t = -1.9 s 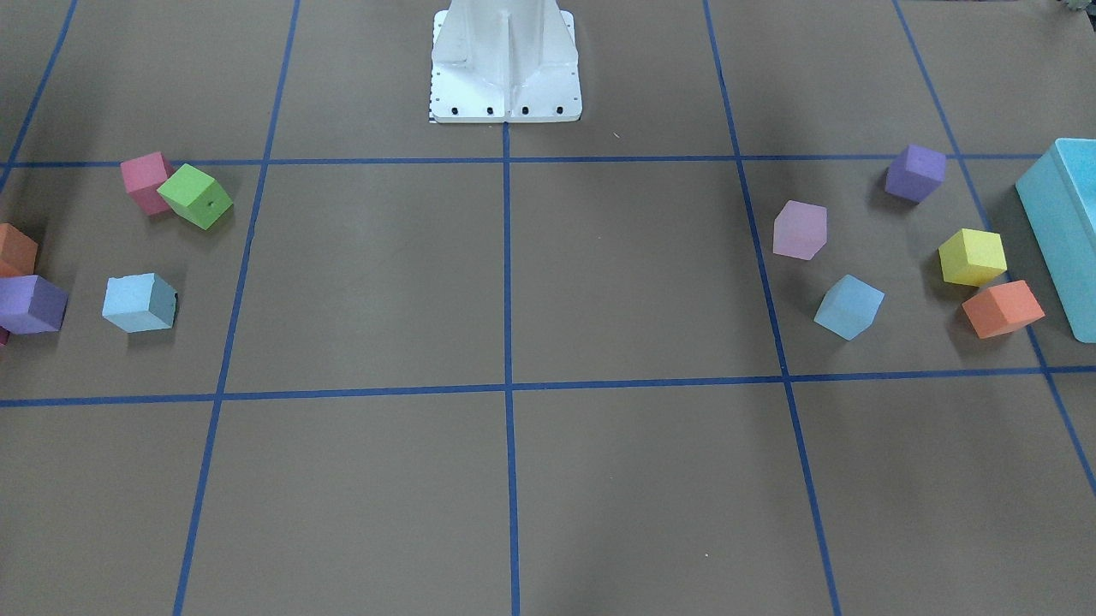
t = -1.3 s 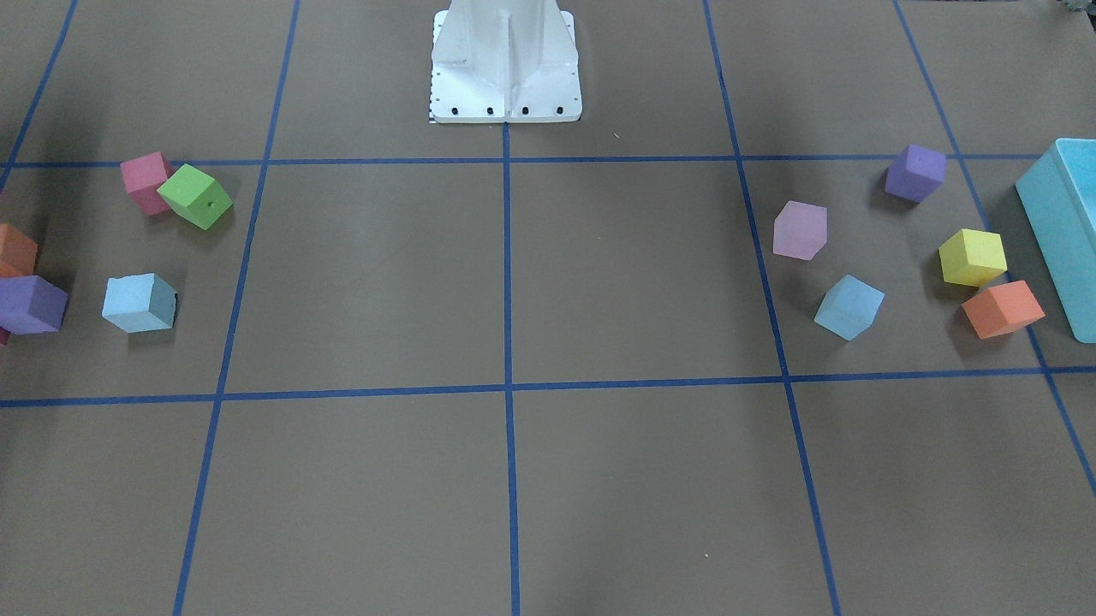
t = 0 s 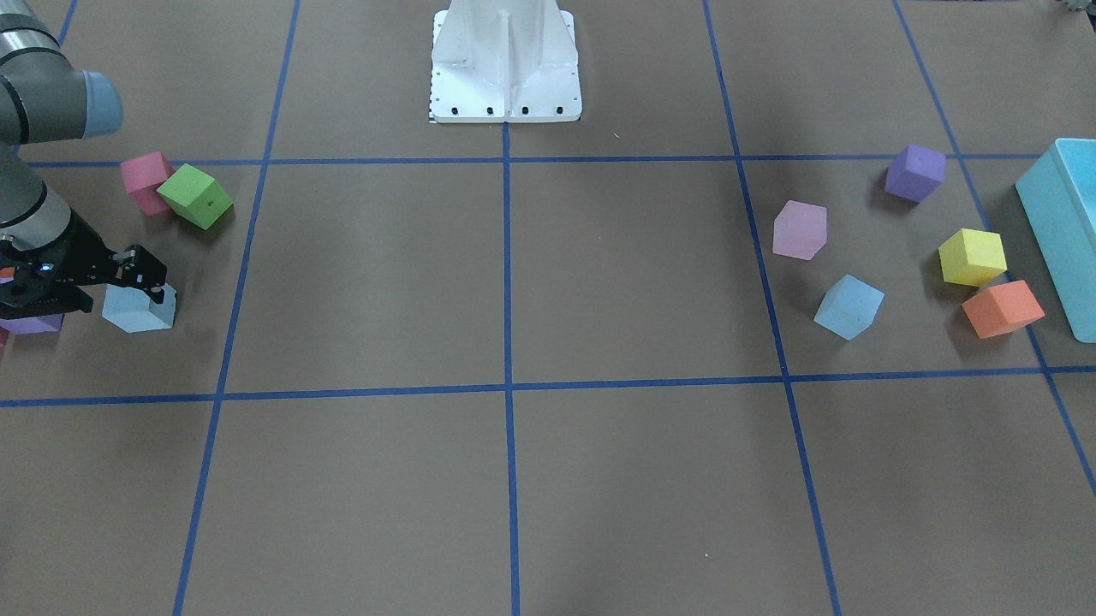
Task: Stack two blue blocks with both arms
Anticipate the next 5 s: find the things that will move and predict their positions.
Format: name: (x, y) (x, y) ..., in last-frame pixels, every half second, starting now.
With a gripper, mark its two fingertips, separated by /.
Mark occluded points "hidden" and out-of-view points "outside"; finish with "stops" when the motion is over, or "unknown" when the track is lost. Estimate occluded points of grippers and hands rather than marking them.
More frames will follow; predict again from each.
light blue block: (139, 303) (150, 304) (161, 306) (234, 309) (365, 292) (495, 274) (509, 270) stops
robot's right gripper: (161, 301)/(95, 309) (176, 301)/(112, 309) (182, 299)/(140, 306) (281, 312)/(237, 317) (451, 301)/(409, 300) (531, 277)/(492, 277) (533, 274)/(495, 274) (530, 273)/(492, 272) (544, 270)/(486, 272) (531, 271)/(463, 274) (342, 317)/(263, 327)

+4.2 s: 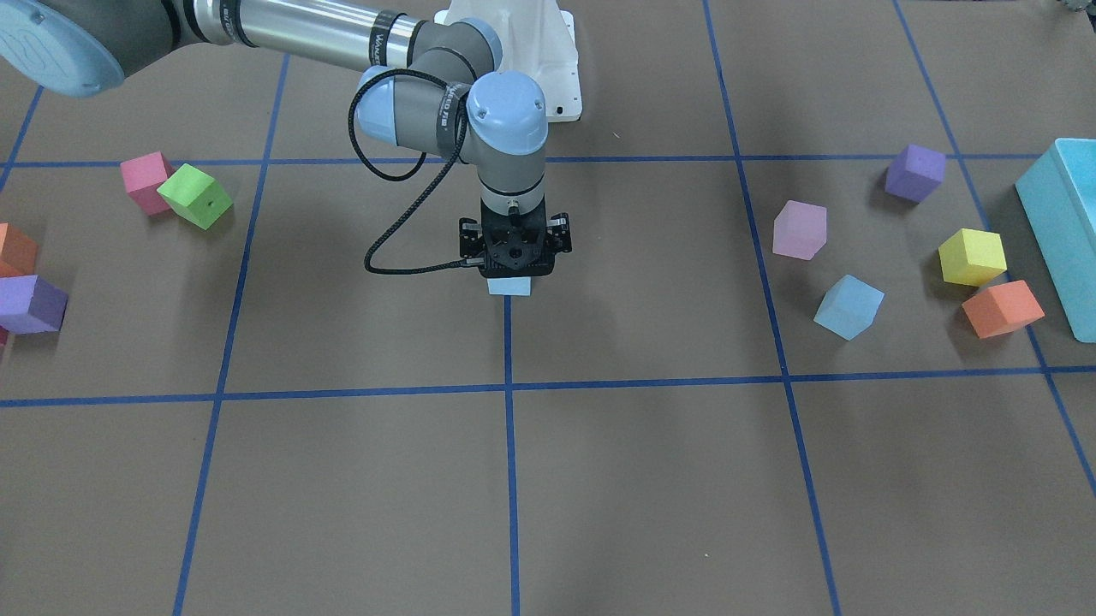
robot's left gripper: outside outside outside outside outside/(1050, 239) (970, 290)/(909, 262) (909, 305)/(851, 276) (893, 307)/(838, 279) (884, 317)/(830, 289) (871, 319)/(821, 294) (851, 320)/(817, 302)
robot's right gripper: (548, 268)/(488, 270) (490, 287)/(418, 290) (246, 323)/(162, 338) outside outside outside stops

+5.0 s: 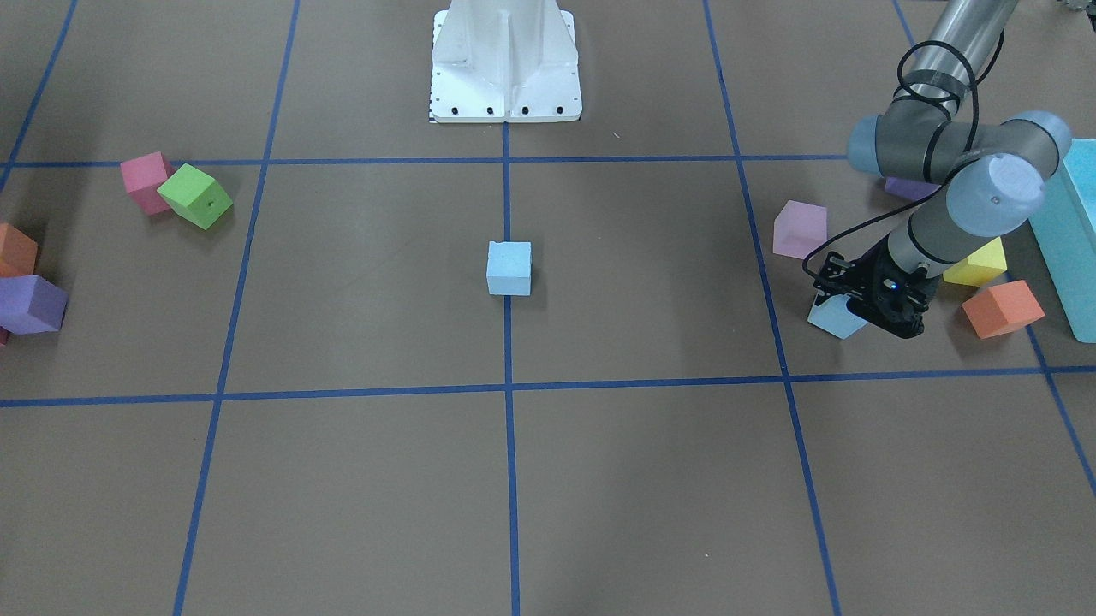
light blue block: (843, 306) (734, 294) (633, 281) (588, 267) (542, 254) (504, 243) stops
robot's left gripper: (852, 320)/(818, 302) (788, 320)/(753, 308) (641, 280)/(604, 275) (537, 241)/(500, 238) (516, 240)/(480, 236) (525, 249)/(489, 245) (530, 254)/(495, 252) (530, 252)/(494, 251) (529, 252)/(493, 250) (539, 250)/(482, 248) (542, 236)/(477, 232)

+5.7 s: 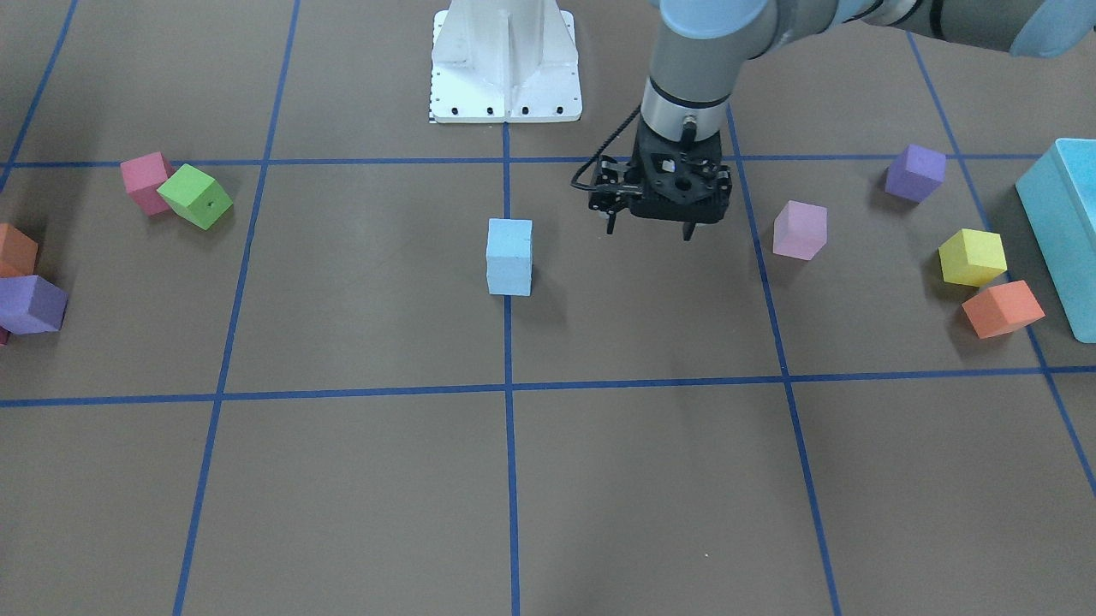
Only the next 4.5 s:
robot's left gripper: (681, 235)/(611, 228) (886, 264)/(813, 258) outside/(1033, 247) outside outside stops

